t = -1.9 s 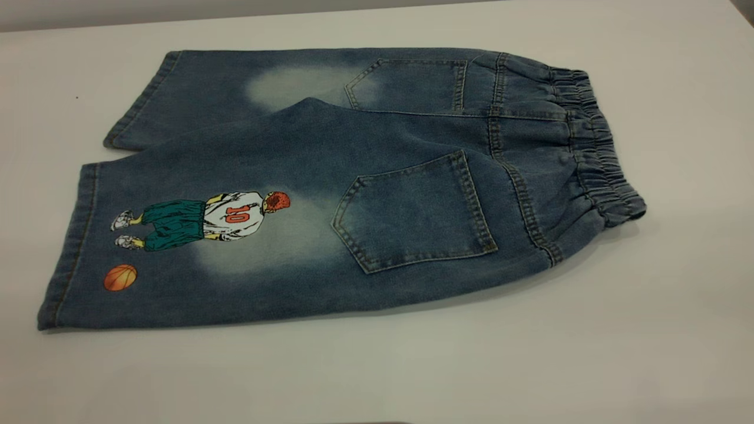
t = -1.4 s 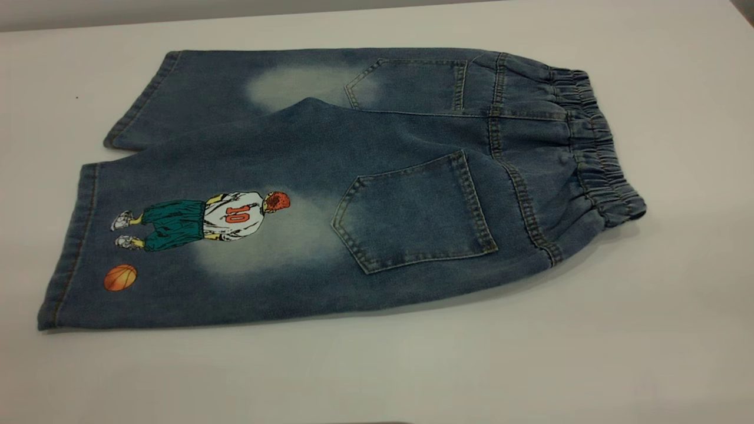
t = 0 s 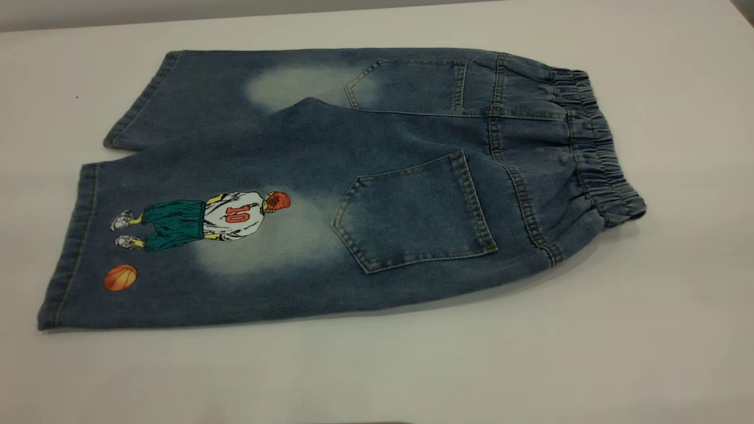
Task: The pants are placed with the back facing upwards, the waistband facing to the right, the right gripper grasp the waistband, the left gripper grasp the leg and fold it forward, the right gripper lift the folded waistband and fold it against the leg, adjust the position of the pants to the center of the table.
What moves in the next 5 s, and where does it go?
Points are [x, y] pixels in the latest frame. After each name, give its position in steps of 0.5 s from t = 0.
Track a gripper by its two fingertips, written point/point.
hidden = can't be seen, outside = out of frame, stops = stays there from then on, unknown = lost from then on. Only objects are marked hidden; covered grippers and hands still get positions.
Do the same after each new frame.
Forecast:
robot's left gripper: outside outside outside outside outside outside outside outside/[11, 248] [2, 312]/[56, 309] [27, 329]/[70, 324] [42, 304]/[46, 303]
robot's right gripper: outside outside outside [669, 134]/[724, 163] [617, 179]/[664, 212] [587, 197]/[629, 229] [609, 207]/[612, 209] [605, 205]/[607, 207] [602, 203]/[604, 204] [602, 203]/[604, 205] [589, 209]/[591, 211]

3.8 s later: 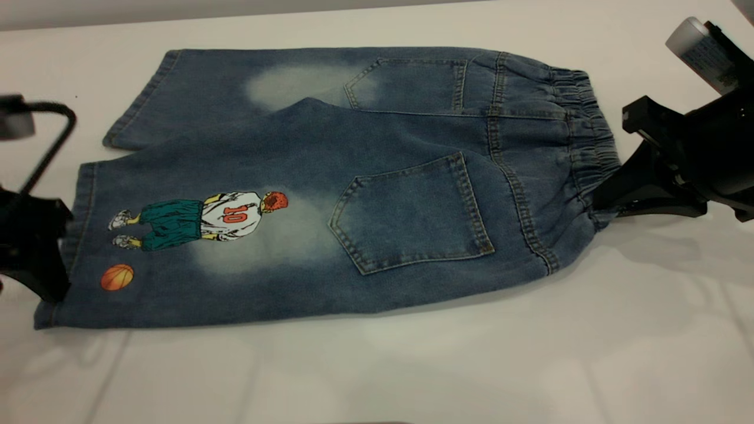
blue denim pants: [333, 183] [329, 184] [325, 186] [326, 170] [327, 137] [323, 116] [334, 99] [353, 87] [375, 92] [387, 87] [386, 84]
robot's left gripper: outside/[47, 292] [21, 329]/[73, 324] [47, 324]/[52, 323] outside/[2, 209] outside [52, 23]/[57, 23] [101, 10]/[105, 10] [137, 15]/[141, 15] [159, 1]/[180, 2] [152, 29]/[193, 30] [152, 74]/[195, 75]
robot's right gripper: [602, 203]/[604, 204] [602, 203]/[604, 204] [592, 204]/[594, 205] [600, 154]/[603, 156] [614, 107]/[616, 109] [600, 53]/[602, 55] [591, 55]/[594, 57] [616, 40]/[620, 43] [609, 28]/[635, 47] outside outside/[553, 13]

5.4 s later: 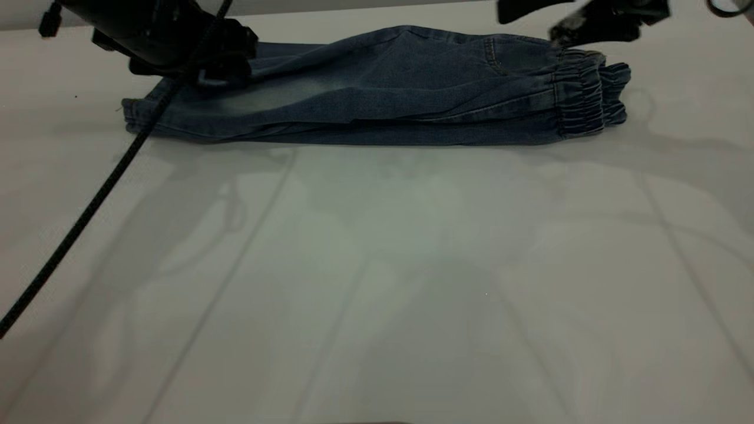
blue denim pants: [384, 90] [384, 90] [382, 90] [374, 91] [362, 91] [353, 90] [362, 79] [374, 80] [378, 81] [355, 79] [336, 77]
robot's left gripper: [204, 69]/[244, 71] [210, 56]/[249, 58] [210, 56]/[249, 58] [214, 51]/[253, 52] [273, 47]/[311, 49] [314, 90]/[350, 95] [345, 100]/[381, 106] [292, 29]/[328, 45] [191, 55]/[227, 68] [217, 98]/[252, 107] [219, 83]/[255, 91]
robot's right gripper: [511, 14]/[547, 34] [599, 42]/[639, 58] [577, 68]/[614, 82] [563, 80]/[597, 96] [563, 95]/[567, 98] [557, 60]/[561, 63] outside outside outside outside outside

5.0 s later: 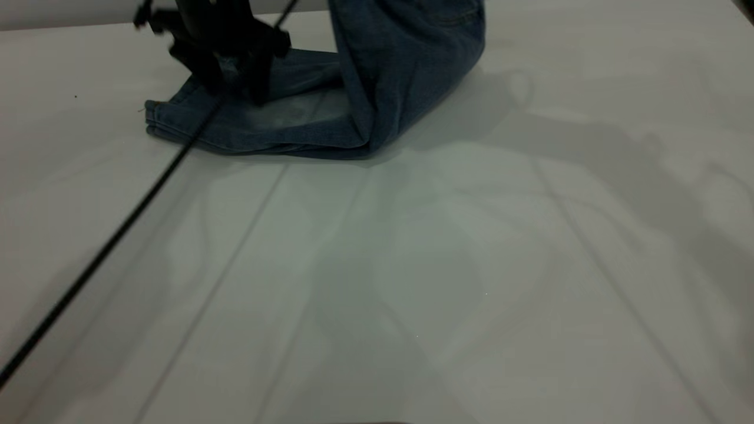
blue denim pants: [336, 77] [306, 84] [290, 91] [286, 100] [286, 100] [297, 105] [318, 110] stops
robot's left gripper: [219, 83]/[255, 91] outside outside outside [231, 84]/[234, 107] [274, 134]/[286, 150] [320, 124]/[338, 138] outside outside outside outside
robot's right gripper: outside outside outside/[258, 9] outside/[339, 7] [369, 24]/[408, 49] [386, 19]/[423, 43] outside/[481, 18] outside outside outside outside

